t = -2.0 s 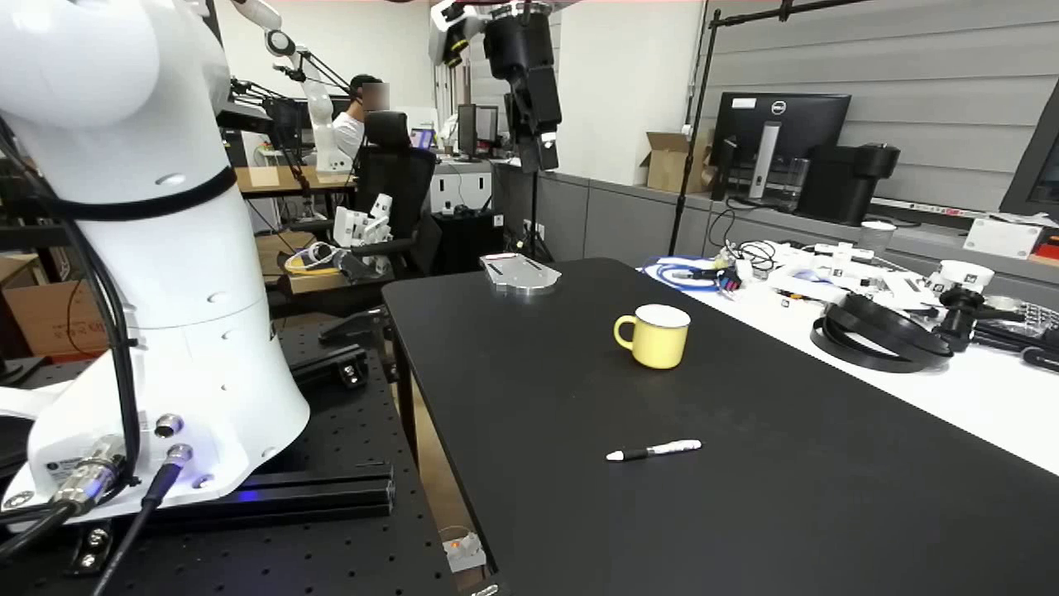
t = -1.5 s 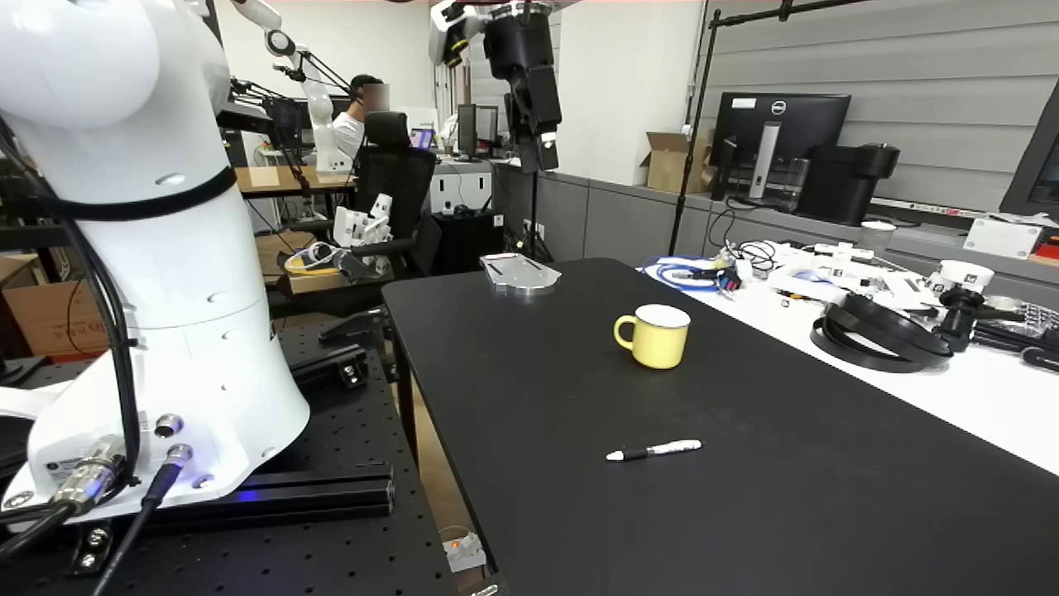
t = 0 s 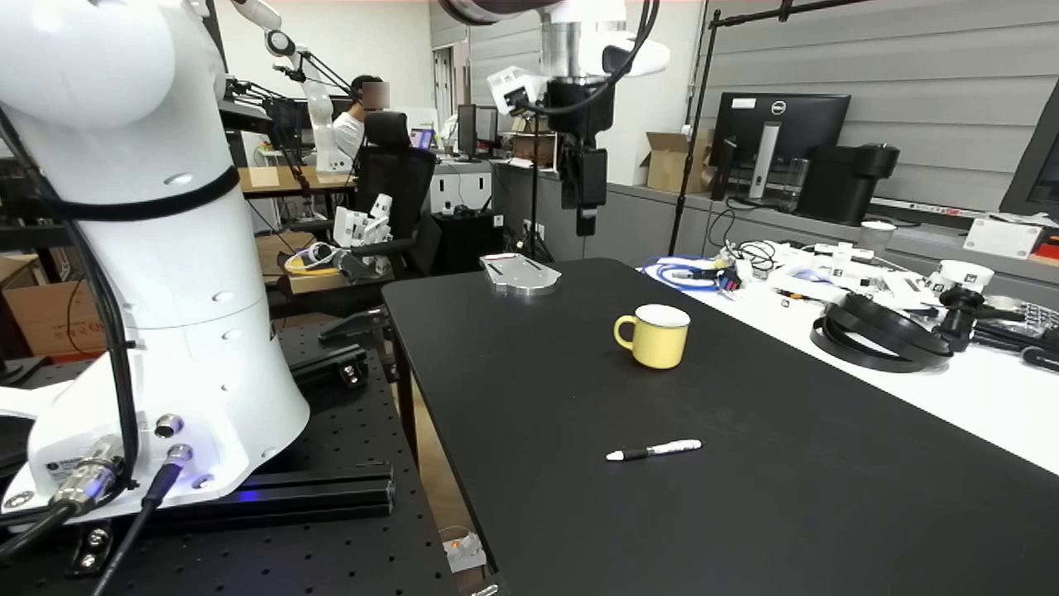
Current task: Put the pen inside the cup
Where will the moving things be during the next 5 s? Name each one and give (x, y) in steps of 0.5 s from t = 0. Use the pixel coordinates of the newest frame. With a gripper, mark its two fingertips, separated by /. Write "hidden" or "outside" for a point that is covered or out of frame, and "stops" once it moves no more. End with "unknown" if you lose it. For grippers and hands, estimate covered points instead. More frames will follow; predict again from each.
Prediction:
gripper: (588, 231)/(572, 207) (604, 290)/(586, 262) (634, 341)/(614, 308) (626, 401)/(607, 363) (622, 436)/(605, 395) (624, 436)/(606, 395) (625, 436)/(606, 395) (646, 441)/(622, 400) (670, 448)/(642, 407) (672, 456)/(644, 415) (671, 458)/(643, 418)

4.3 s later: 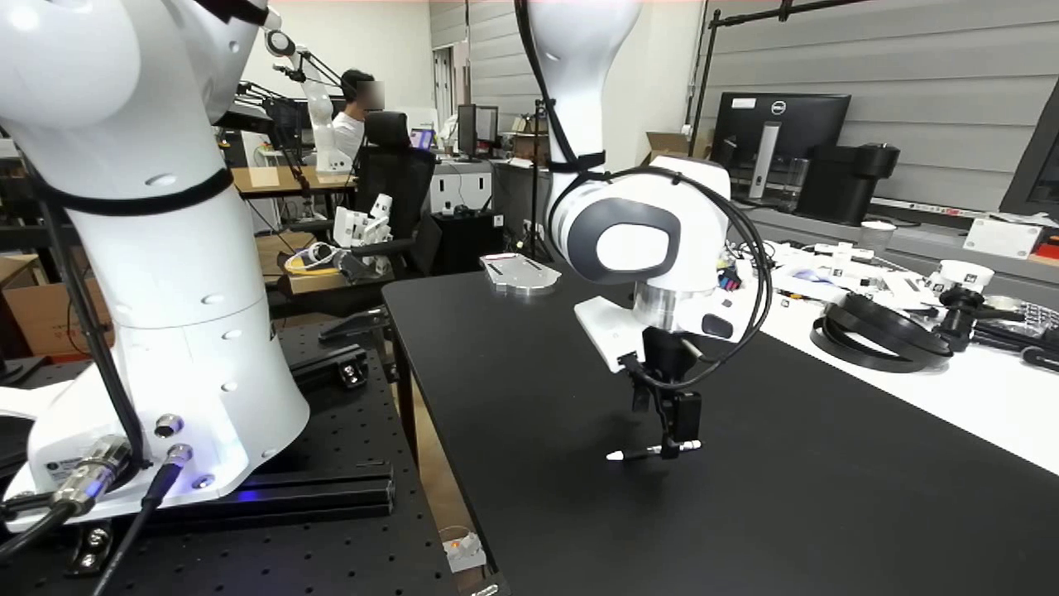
black and white pen: (654, 450) (654, 450) (654, 450) (652, 443) (650, 438) (655, 427) (675, 399) (675, 357) (672, 314) (660, 287) (642, 271)
gripper: (672, 454)/(643, 413) (672, 456)/(644, 416) (670, 459)/(644, 420) (669, 449)/(657, 431) (667, 444)/(662, 437) (671, 442)/(666, 435) (694, 409)/(688, 402) (693, 365)/(688, 360) (688, 324)/(683, 319) (675, 297)/(671, 293) (657, 280)/(653, 277)

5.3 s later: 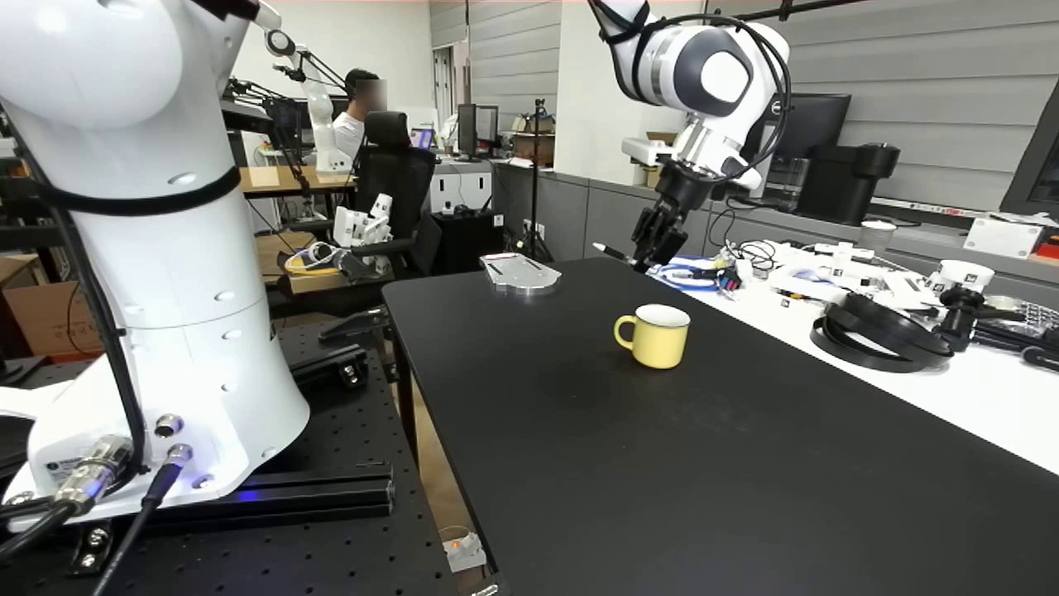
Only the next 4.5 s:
black and white pen: (630, 260) (628, 255) (632, 259) (636, 267) (640, 276) (647, 283) (652, 292) (653, 307) (653, 322) (654, 329)
gripper: (639, 276)/(636, 272) (631, 269)/(629, 266) (636, 274)/(635, 269) (639, 285)/(639, 281) (641, 293)/(641, 288) (649, 301)/(650, 296) (656, 307)/(656, 302) (656, 310)/(657, 298) (661, 307)/(663, 280) (687, 287)/(685, 257)

